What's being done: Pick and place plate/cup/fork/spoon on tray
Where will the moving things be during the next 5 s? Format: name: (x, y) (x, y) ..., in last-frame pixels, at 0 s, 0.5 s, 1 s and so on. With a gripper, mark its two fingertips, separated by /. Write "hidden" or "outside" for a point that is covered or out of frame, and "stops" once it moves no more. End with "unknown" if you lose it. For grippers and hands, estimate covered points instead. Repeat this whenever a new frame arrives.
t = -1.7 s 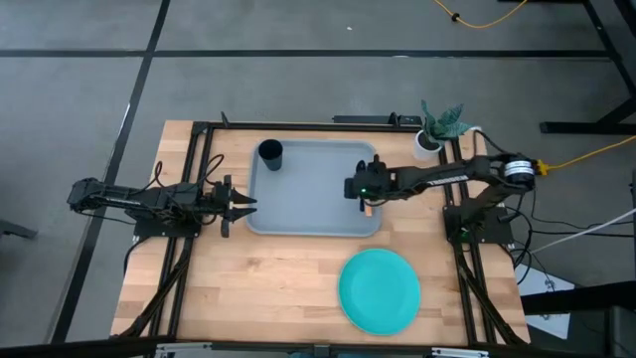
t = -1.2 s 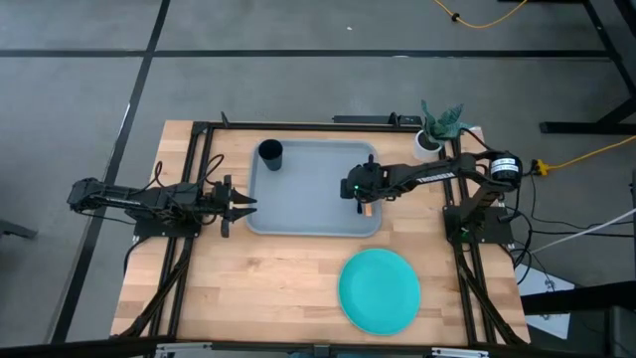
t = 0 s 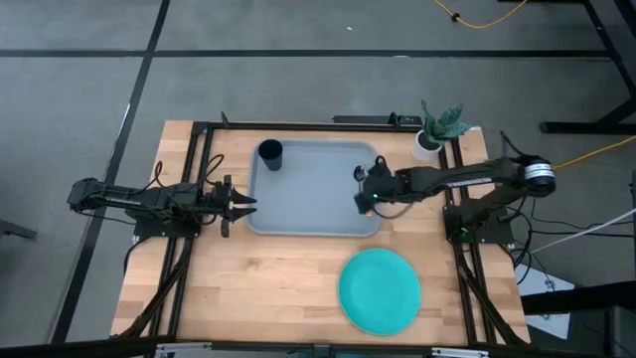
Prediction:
teal plate: (379, 291) (379, 291) (379, 291) (379, 291) (379, 296) (379, 296) (378, 296) (374, 295) (370, 294) (353, 279) (340, 253)
robot's right gripper: (370, 191)/(373, 189) (388, 232)/(389, 228) (391, 249)/(392, 246) (390, 253)/(391, 249) (390, 256)/(390, 252) (389, 256)/(390, 253) (388, 262)/(388, 259) (384, 264)/(384, 262) (379, 257)/(380, 256) (369, 248)/(370, 248) (352, 216)/(352, 215)

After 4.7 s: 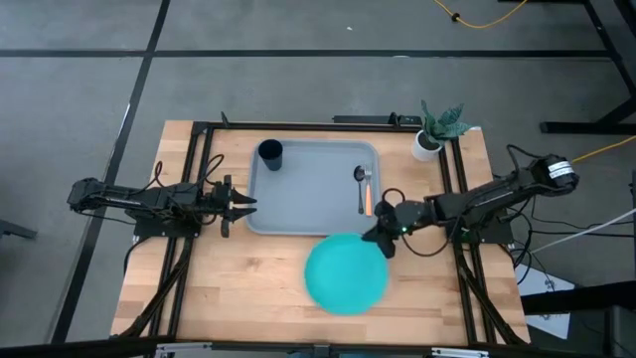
teal plate: (346, 273) (336, 239) (327, 205) (321, 186) (320, 188) (319, 185) (317, 187) (315, 190) stops
robot's right gripper: (362, 239)/(362, 239) (351, 192)/(351, 191) (351, 173)/(351, 173) (353, 171)/(353, 171) (351, 173)/(352, 172) (350, 171)/(350, 171) (348, 174)/(349, 174) (347, 174)/(349, 174) (345, 173)/(347, 173) (354, 214)/(352, 211) (377, 214)/(376, 210)

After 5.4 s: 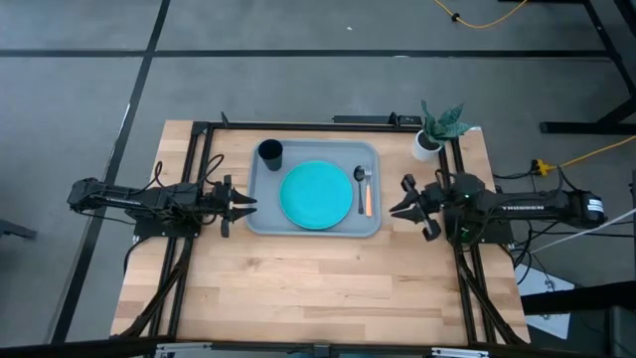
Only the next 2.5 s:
robot's right gripper: (391, 215)/(390, 211) (407, 214)/(405, 211) (416, 212)/(414, 208) (406, 217)/(404, 214) (404, 214)/(403, 211) (407, 219)/(405, 216)

